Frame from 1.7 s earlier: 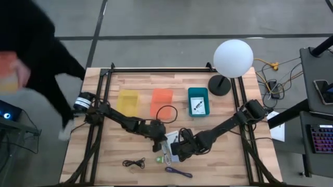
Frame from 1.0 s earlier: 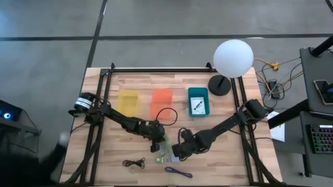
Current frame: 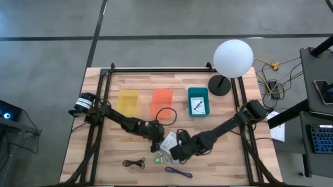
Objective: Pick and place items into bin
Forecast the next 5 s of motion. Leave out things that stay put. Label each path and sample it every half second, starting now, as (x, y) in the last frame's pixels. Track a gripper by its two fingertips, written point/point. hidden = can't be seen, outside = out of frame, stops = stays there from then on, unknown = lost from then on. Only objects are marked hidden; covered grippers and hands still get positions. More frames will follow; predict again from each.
robot's left gripper: (165, 139)/(165, 139) (165, 139)/(165, 139) (166, 139)/(166, 139) (170, 140)/(170, 140) (172, 140)/(172, 140) (170, 140)/(170, 140) stops
robot's right gripper: (177, 150)/(181, 147) (183, 154)/(185, 149) (185, 143)/(185, 137) (180, 142)/(181, 137) (176, 140)/(177, 135) (176, 140)/(177, 134) (176, 155)/(178, 150) (175, 156)/(178, 151) (174, 157)/(176, 153) (172, 158)/(176, 152) (169, 158)/(174, 152)

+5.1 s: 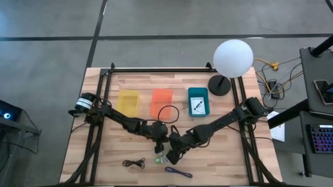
small white printed box: (170, 149) (169, 148) (168, 148) (171, 149) (175, 149) (185, 138) (195, 114) (198, 103) stops
robot's left gripper: (169, 140)/(169, 140) (169, 140)/(169, 140) (169, 140)/(169, 140) (169, 140)/(169, 140) (166, 137)/(166, 137) (159, 131)/(159, 131) (153, 130)/(153, 130) stops
robot's right gripper: (169, 158)/(174, 152) (167, 154)/(174, 151) (169, 145)/(175, 144) (169, 144)/(175, 143) (173, 145)/(175, 145) (182, 137)/(183, 137) (202, 101)/(204, 101) (196, 99)/(197, 99) (192, 100)/(193, 100) (195, 98)/(198, 98) (205, 100)/(208, 99)

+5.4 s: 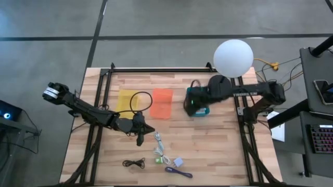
lavender charger cube: (178, 162) (178, 162) hidden hidden hidden (162, 105) (164, 109) stops
robot's left gripper: (155, 129)/(155, 129) (155, 130)/(155, 130) (153, 135)/(153, 135) (151, 140)/(151, 140) (139, 122)/(139, 122) (138, 121)/(138, 121) (140, 125)/(140, 125) (139, 135)/(139, 135) (138, 144)/(138, 144) stops
robot's right gripper: (194, 106)/(196, 105) (192, 157)/(190, 150) (180, 166)/(176, 157) (181, 164)/(178, 158) (166, 133)/(167, 127) (162, 106)/(166, 100) (165, 137)/(164, 126) (157, 166)/(157, 155) (159, 167)/(159, 157) (160, 160)/(161, 156) (153, 134)/(154, 130)

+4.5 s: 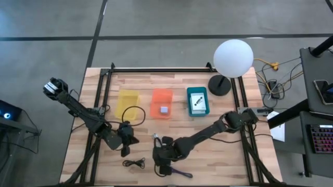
white bundled cable: hidden hidden (169, 152) (169, 152) (169, 152) (166, 148) (150, 131) (139, 114) (130, 104) (125, 101) (122, 100)
robot's left gripper: (139, 142)/(139, 142) (139, 141)/(139, 141) (139, 139)/(139, 139) (139, 139)/(139, 139) (139, 139)/(139, 139) (139, 140)/(139, 140) (134, 125)/(134, 125) (128, 116)/(128, 116) (129, 109)/(132, 113) (129, 106)/(130, 107) (119, 103)/(119, 104)
robot's right gripper: (160, 160)/(161, 156) (153, 134)/(154, 130) (161, 105)/(164, 99) (165, 134)/(168, 122) (167, 154)/(174, 144) (171, 152)/(177, 145) (156, 143)/(156, 143) (142, 122)/(142, 122) (129, 106)/(129, 106) (125, 106)/(126, 105) (127, 108)/(131, 106)

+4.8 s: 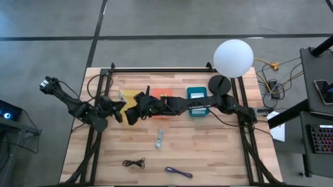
white bundled cable: (122, 100) (122, 101) (123, 103) (124, 105) (124, 106) hidden hidden hidden (127, 109) stops
yellow bin: (127, 103) (127, 103) (127, 103) (127, 103) (127, 103) (128, 104) (130, 106) (131, 108) stops
robot's left gripper: (125, 101)/(125, 101) (118, 105)/(118, 105) (121, 109)/(121, 109) (121, 111)/(123, 112) (136, 121)/(137, 124) (128, 107)/(130, 110) (131, 109)/(133, 111) (135, 113)/(136, 115) (131, 128)/(131, 131) (134, 134)/(134, 137) (134, 135)/(134, 138)
robot's right gripper: (125, 110)/(127, 108) (127, 109)/(131, 106) (127, 114)/(131, 111) (127, 115)/(131, 112) (162, 147)/(164, 141) (161, 148)/(164, 142) (161, 147)/(163, 141) (161, 145)/(163, 139) (174, 164)/(174, 157) (182, 176)/(182, 169) (182, 178)/(183, 171)

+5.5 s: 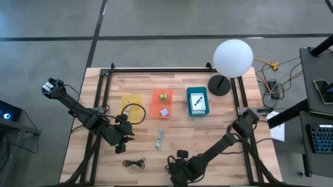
purple bundled cable: (178, 171) (170, 158) (148, 116) (141, 109) (138, 106) (135, 101) (132, 105) (130, 115) stops
robot's left gripper: (134, 135)/(134, 138) (134, 134)/(134, 137) (131, 113)/(133, 116) (133, 111)/(133, 115) (145, 111)/(144, 115) (143, 111)/(143, 111) (131, 106)/(131, 106) (129, 113)/(131, 113) (127, 109)/(129, 111) (125, 129)/(125, 132) (131, 137)/(131, 141)
robot's right gripper: (177, 172)/(177, 167) (169, 160)/(170, 160) (149, 115)/(150, 115) (139, 109)/(139, 109) (137, 107)/(137, 107) (145, 109)/(146, 108) (149, 110)/(154, 107) (151, 117)/(156, 113) (167, 137)/(170, 131) (168, 144)/(165, 138) (161, 139)/(157, 134)

